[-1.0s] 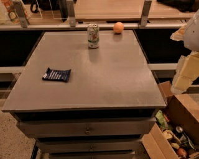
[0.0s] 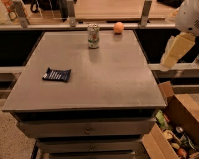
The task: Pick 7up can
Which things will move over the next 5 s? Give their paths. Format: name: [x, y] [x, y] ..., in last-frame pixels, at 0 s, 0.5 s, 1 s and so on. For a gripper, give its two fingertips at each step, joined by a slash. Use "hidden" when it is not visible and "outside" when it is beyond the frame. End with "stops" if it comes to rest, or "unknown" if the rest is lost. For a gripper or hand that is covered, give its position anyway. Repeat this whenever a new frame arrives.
7up can: [93, 36] [93, 36] [93, 36] [93, 36] [93, 36] [93, 36] [93, 36] [93, 36] [91, 35] [90, 35] [91, 32]
robot gripper: [163, 69]/[166, 20] [145, 57]/[156, 16] [127, 48]/[142, 13] [113, 43]/[130, 16] [101, 41]/[118, 18] [91, 41]/[109, 21] [86, 41]/[103, 23] [81, 42]/[97, 25] [80, 41]/[91, 28] [82, 38]/[87, 30] [85, 35]/[88, 29]

